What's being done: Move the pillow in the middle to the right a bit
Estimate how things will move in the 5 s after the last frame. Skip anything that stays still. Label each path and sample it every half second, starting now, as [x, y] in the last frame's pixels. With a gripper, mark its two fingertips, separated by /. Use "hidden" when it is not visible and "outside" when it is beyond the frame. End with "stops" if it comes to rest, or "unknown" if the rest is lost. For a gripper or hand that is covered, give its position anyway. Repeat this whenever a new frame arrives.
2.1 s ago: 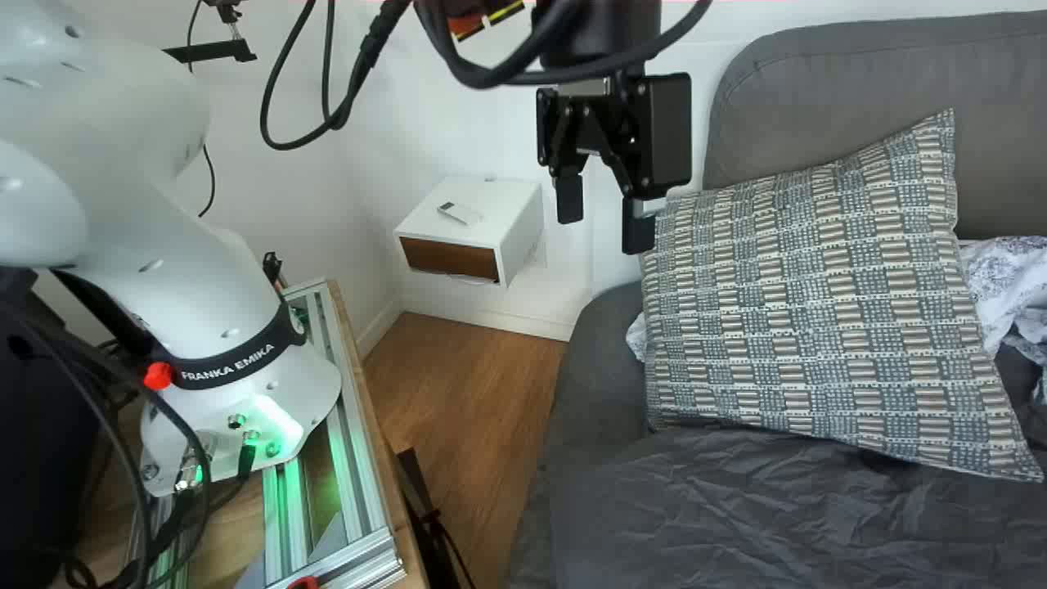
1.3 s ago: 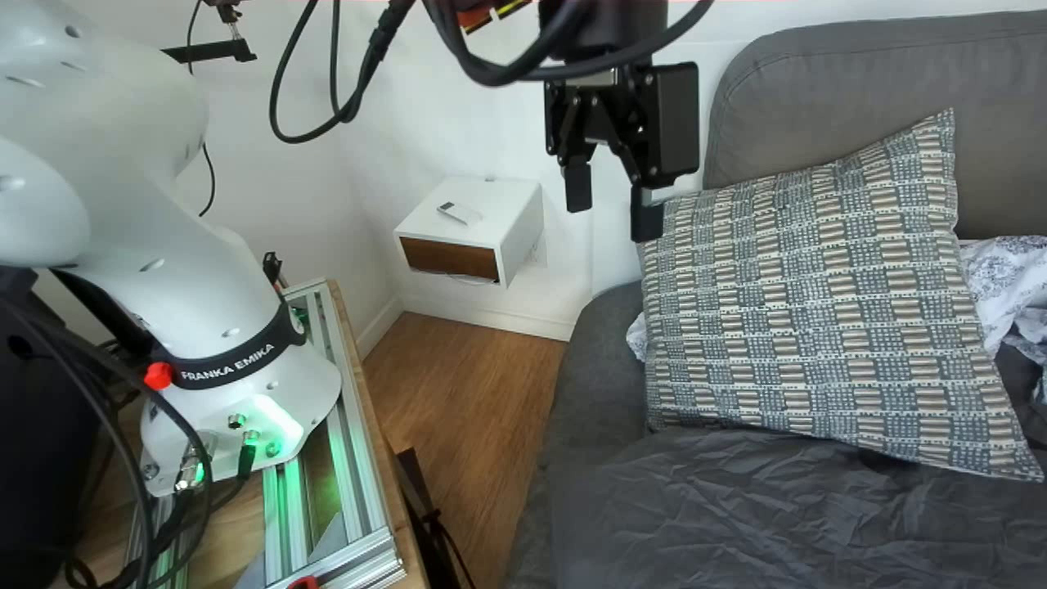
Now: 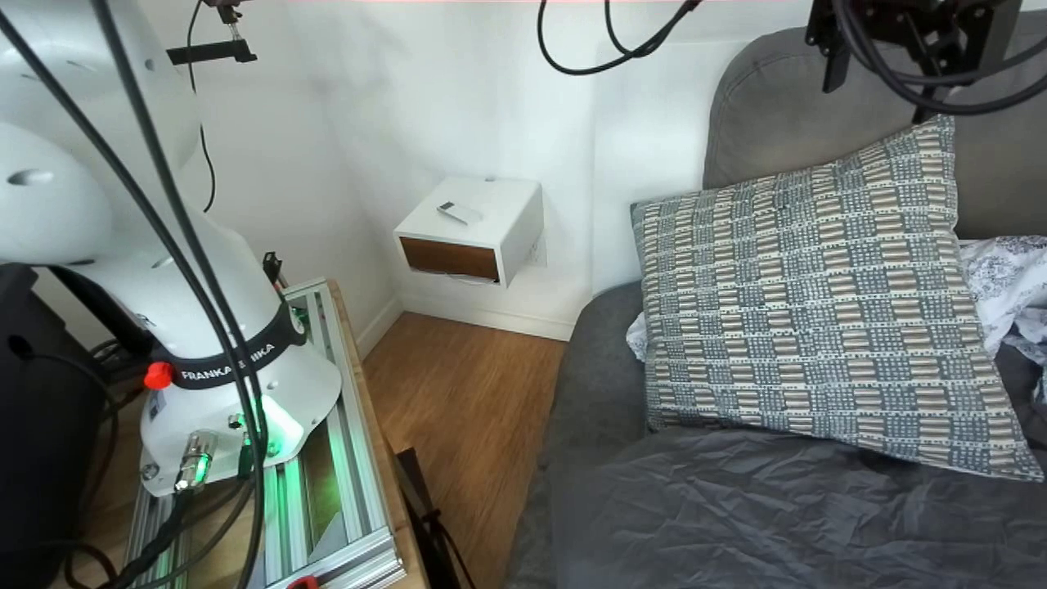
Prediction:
grey patterned pillow: [820, 308] [820, 308] [820, 308] [820, 308] [820, 308] [820, 310] [820, 312] [824, 312] [838, 300] [855, 289] [884, 278]
gripper: [920, 118]/[836, 90] [977, 143]/[895, 111] [975, 137]/[894, 106] [912, 167]/[846, 136] [910, 193]/[849, 163] [913, 199]/[852, 171] [902, 205]/[862, 188] [890, 199]/[881, 196] [892, 191]/[890, 190] [945, 119]/[944, 118] outside

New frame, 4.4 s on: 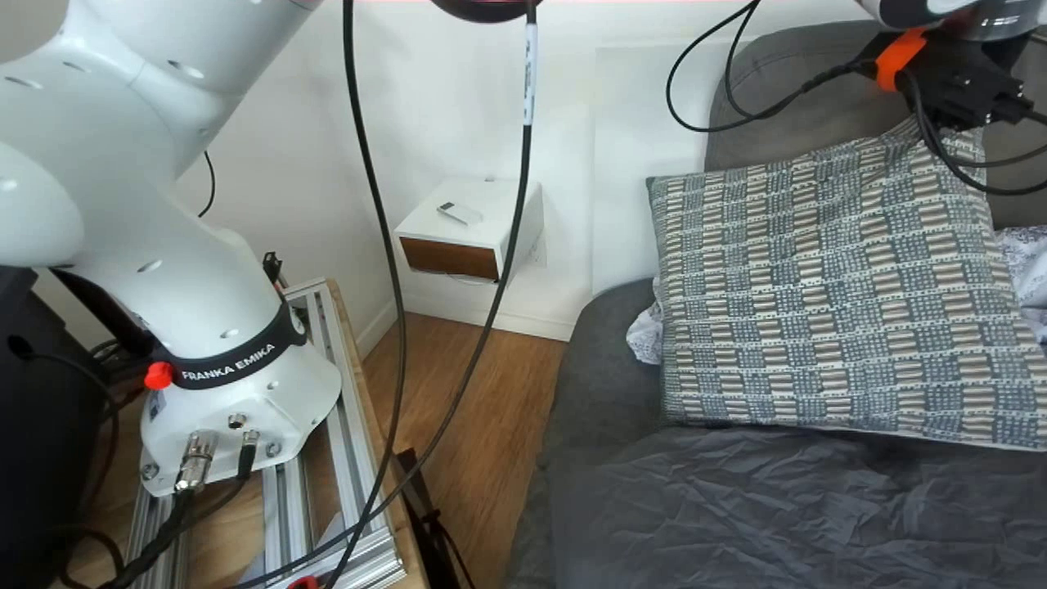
grey patterned pillow: [849, 291] [878, 280] [907, 269] [934, 260] [940, 280] [948, 291] [953, 306] [946, 313] [930, 313] [930, 310] [937, 307]
gripper: [932, 139]/[930, 138] [1039, 25]/[1036, 24] outside outside outside outside outside/[1026, 92] outside/[1001, 123] [967, 182]/[924, 130] [954, 139]/[906, 94] [994, 94]/[934, 54]

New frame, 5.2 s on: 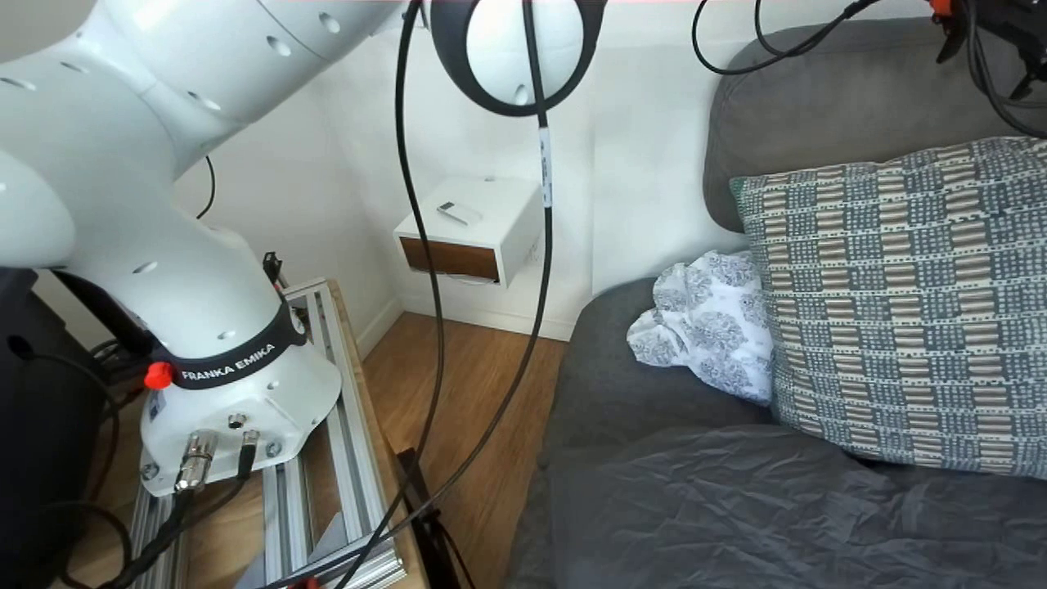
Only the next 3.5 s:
gripper: [1013, 97]/[948, 59] [1013, 142]/[934, 113] [1032, 230]/[931, 204] outside/[965, 217] [1013, 198]/[928, 182] [975, 210]/[904, 182] [966, 205]/[894, 179] [972, 173]/[895, 149]

